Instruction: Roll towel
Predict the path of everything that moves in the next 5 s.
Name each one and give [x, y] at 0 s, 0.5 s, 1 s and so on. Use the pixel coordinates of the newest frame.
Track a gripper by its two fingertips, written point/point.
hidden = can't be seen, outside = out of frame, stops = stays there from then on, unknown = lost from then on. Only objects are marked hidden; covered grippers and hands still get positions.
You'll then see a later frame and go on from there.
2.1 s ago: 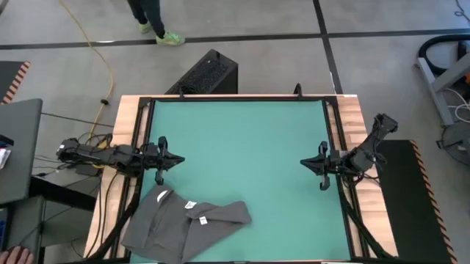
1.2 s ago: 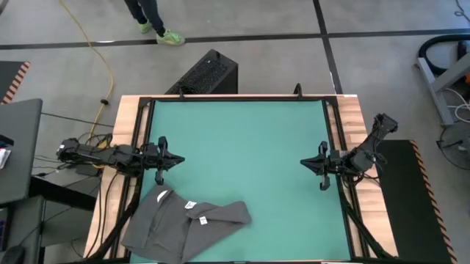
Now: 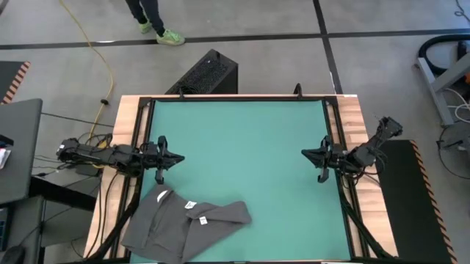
robot's left gripper: [184, 158]/[184, 158] [177, 152]/[177, 153] [179, 147]/[179, 153] [187, 163]/[185, 172] [185, 165]/[183, 174] stops
robot's right gripper: [301, 152]/[302, 150] [303, 150]/[303, 148] [282, 146]/[283, 140] [238, 188]/[236, 173] [210, 214]/[206, 200] [201, 223]/[197, 210] [206, 219]/[203, 206] [210, 221]/[207, 211] [210, 218]/[207, 210] [211, 218]/[211, 218] [214, 218]/[214, 218]

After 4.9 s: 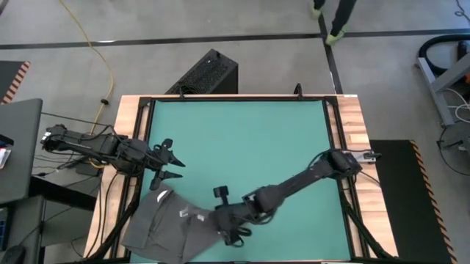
grey cloth towel: [179, 225] [183, 227] [187, 229] [191, 231] [191, 231] [191, 231] [191, 231] [193, 222] [201, 191] [218, 144] [233, 98]
robot's left gripper: [185, 167]/[183, 175] [181, 183]/[175, 192] [197, 195]/[192, 204] [223, 195]/[217, 204] [240, 208]/[233, 217] [245, 212]/[238, 221] [244, 216]/[242, 219] [233, 191]/[233, 191] [199, 133]/[199, 133] [185, 90]/[185, 90] [192, 28]/[192, 28]
robot's right gripper: [209, 218]/[209, 218] [245, 244]/[245, 244] [259, 250]/[259, 250] [259, 255]/[259, 255] [258, 255]/[258, 254] [258, 255]/[258, 255] [256, 257]/[256, 256] [259, 229]/[259, 228] [252, 182]/[252, 182] [267, 96]/[267, 95] [286, 30]/[286, 30]

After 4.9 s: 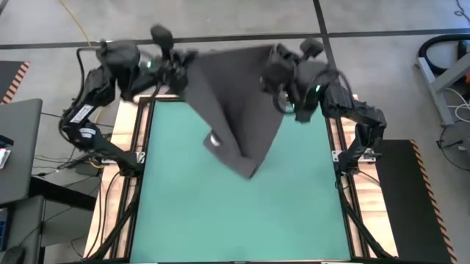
grey cloth towel: [233, 104] [232, 75] [224, 125] [226, 171] [229, 186] [225, 183] [226, 179] [235, 172] [245, 171] stops
robot's left gripper: [193, 45]/[193, 45] [182, 36]/[182, 36] [165, 145]/[165, 145] [178, 202]/[178, 202] [178, 240]/[178, 240] [187, 168]/[187, 168] [203, 154]/[203, 154] [210, 146]/[210, 146] [205, 159]/[203, 167] [192, 182]/[189, 191] [200, 189]/[197, 199]
robot's right gripper: [285, 40]/[285, 40] [288, 24]/[288, 24] [256, 130]/[256, 130] [247, 220]/[247, 220] [250, 235]/[250, 235] [243, 160]/[243, 160] [261, 143]/[261, 143] [286, 138]/[287, 137] [289, 141]/[296, 133] [272, 187]/[276, 176] [278, 200]/[284, 191]

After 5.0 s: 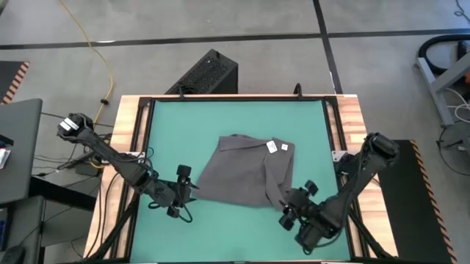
grey cloth towel: [247, 171] [247, 171] [247, 171] [248, 171] [246, 173] [242, 176] [239, 178] [237, 178] [237, 178] [237, 178] [231, 175]
robot's left gripper: [200, 189]/[197, 199] [203, 190]/[201, 199] [206, 187]/[203, 196] [211, 191]/[209, 196] [204, 190]/[204, 191] [202, 193]/[202, 193] [189, 187]/[188, 193] [186, 195]/[183, 203] [190, 193]/[186, 200] [188, 196]/[186, 200] [192, 191]/[192, 191]
robot's right gripper: [278, 200]/[284, 191] [279, 198]/[287, 190] [276, 202]/[283, 194] [282, 198]/[282, 198] [308, 195]/[309, 194] [298, 202]/[300, 200] [283, 209]/[287, 202] [274, 221]/[275, 209] [280, 220]/[281, 209] [280, 214]/[280, 205] [279, 209]/[279, 209]

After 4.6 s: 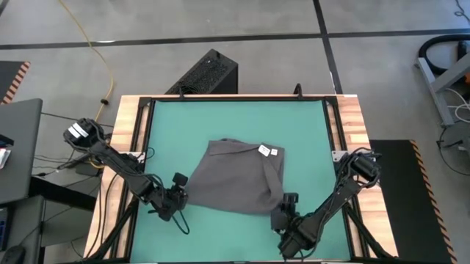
grey cloth towel: [237, 178] [229, 175] [221, 171] [227, 162] [221, 129] [226, 130] [229, 156] [227, 173] stops
robot's left gripper: [188, 196]/[187, 199] [194, 190]/[194, 190] [188, 155]/[188, 155] [164, 116]/[164, 116] [164, 92]/[164, 92] [177, 120]/[177, 120] [174, 178]/[174, 178] [177, 195]/[176, 199] [187, 156]/[188, 163] [190, 125]/[193, 131] [195, 129]/[196, 134]
robot's right gripper: [279, 213]/[280, 205] [277, 207]/[277, 207] [265, 179]/[265, 179] [287, 130]/[287, 130] [276, 86]/[276, 86] [258, 123]/[258, 123] [279, 191]/[279, 190] [274, 208]/[280, 198] [265, 183]/[270, 174] [266, 186]/[272, 176] [267, 189]/[272, 180]

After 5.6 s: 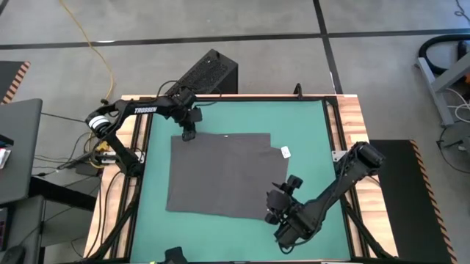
robot's left gripper: [195, 126]/[196, 131] [197, 129]/[197, 134] [196, 131]/[196, 136] [195, 132]/[195, 137] [194, 133]/[194, 133] [198, 127]/[198, 127] [204, 124]/[204, 129] [196, 121]/[196, 128] [196, 127]/[196, 134] [195, 136]/[195, 136] [193, 131]/[193, 131]

